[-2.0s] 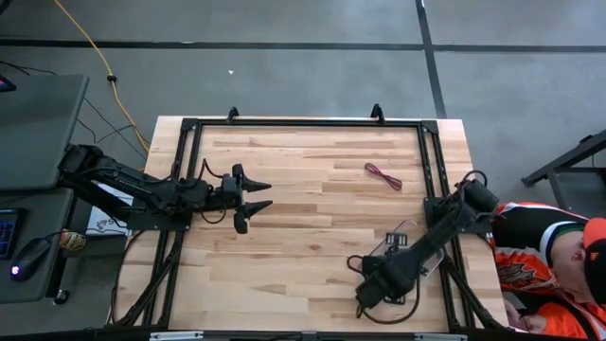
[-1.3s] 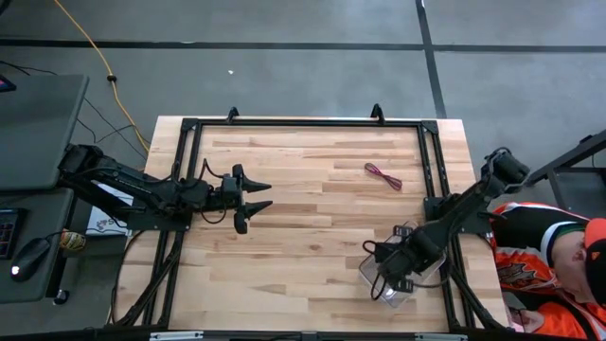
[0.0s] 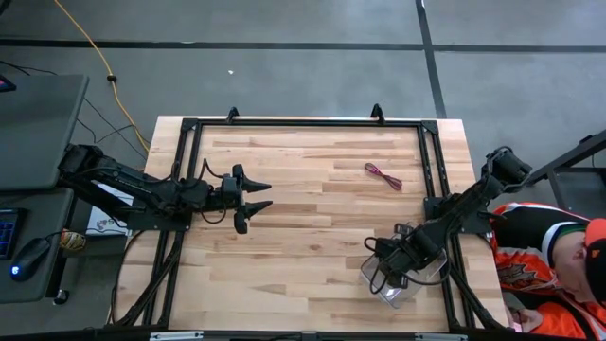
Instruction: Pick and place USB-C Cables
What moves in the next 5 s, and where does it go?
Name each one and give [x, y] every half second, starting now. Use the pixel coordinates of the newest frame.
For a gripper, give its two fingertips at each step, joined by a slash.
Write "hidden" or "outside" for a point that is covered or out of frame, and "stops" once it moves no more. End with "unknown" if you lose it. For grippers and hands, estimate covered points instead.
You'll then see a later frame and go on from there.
red coiled cable: [383, 176] [383, 176] [383, 176] [383, 176] [383, 176] [383, 176] [383, 176] [383, 178] [383, 179] [383, 181] [336, 184]
robot's right gripper: [390, 264]/[391, 258] [390, 264]/[392, 254] [394, 264]/[397, 251] [370, 253]/[373, 240] [349, 177]/[360, 169] [365, 152]/[376, 146] [370, 173]/[378, 165] [368, 173]/[376, 167] [367, 175]/[374, 170] [372, 175]/[373, 174] [342, 170]/[342, 170]

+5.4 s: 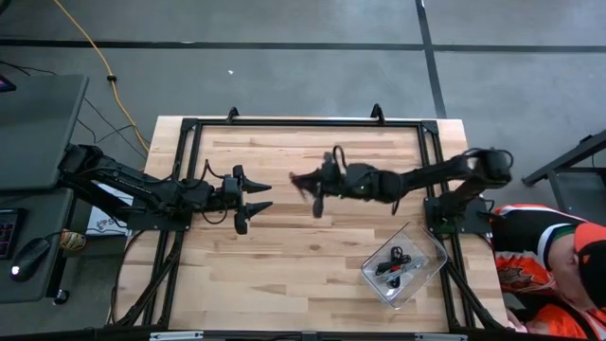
red coiled cable: [298, 186] [290, 195] [290, 195] [290, 195] [290, 195] [297, 200] [334, 220] [373, 247] hidden hidden hidden
robot's right gripper: [293, 179]/[293, 179] [286, 187]/[286, 187] [286, 188]/[286, 187] [286, 188]/[286, 188] [286, 188]/[286, 188] [285, 192]/[285, 192] [327, 217]/[327, 217] [375, 250]/[375, 249] [392, 264]/[392, 264] [401, 265]/[401, 265] [397, 263]/[397, 263]

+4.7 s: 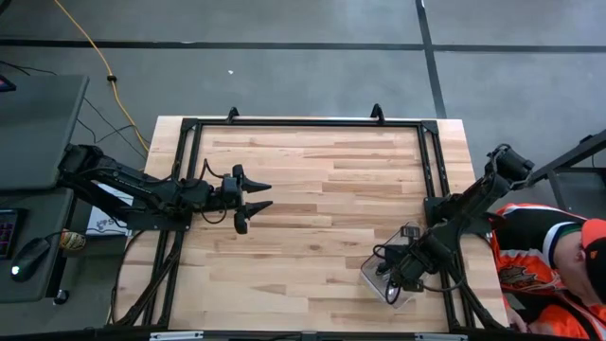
robot's right gripper: [402, 264]/[402, 264] [397, 264]/[397, 262] [396, 265]/[396, 263] [397, 265]/[398, 260] [397, 266]/[399, 257] [400, 269]/[402, 260] [390, 250]/[392, 242] [369, 214]/[370, 203] [372, 210]/[370, 198] [374, 198]/[374, 186] [371, 178]/[372, 168]

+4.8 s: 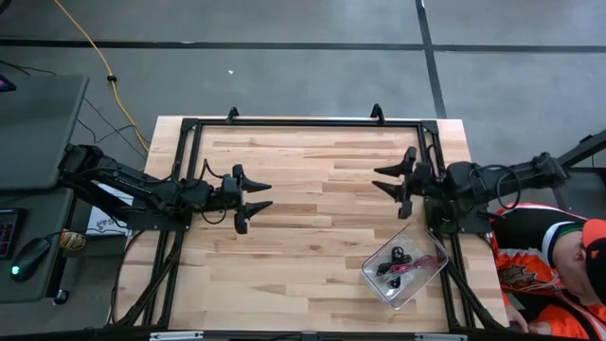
robot's right gripper: [372, 181]/[374, 171] [374, 186]/[374, 176] [373, 189]/[373, 180] [389, 176]/[390, 167] [391, 161]/[394, 153] [397, 141]/[402, 136] [392, 151]/[397, 145] [390, 166]/[393, 159] [383, 175]/[385, 168] [381, 180]/[382, 173] [381, 180]/[382, 173]

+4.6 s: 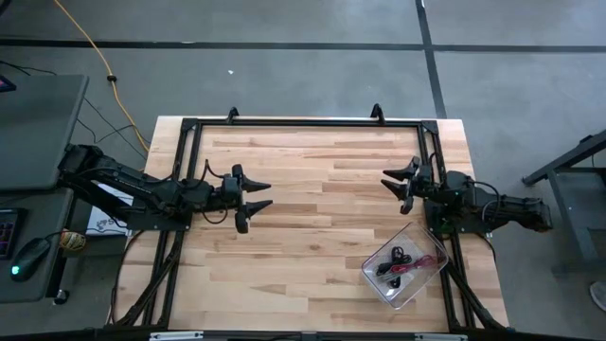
robot's left gripper: [271, 187]/[273, 201] [271, 187]/[273, 201] [271, 187]/[273, 201] [270, 184]/[273, 197] [260, 176]/[262, 191] [240, 169]/[240, 183] [240, 178]/[241, 186] [240, 186]/[240, 186] stops

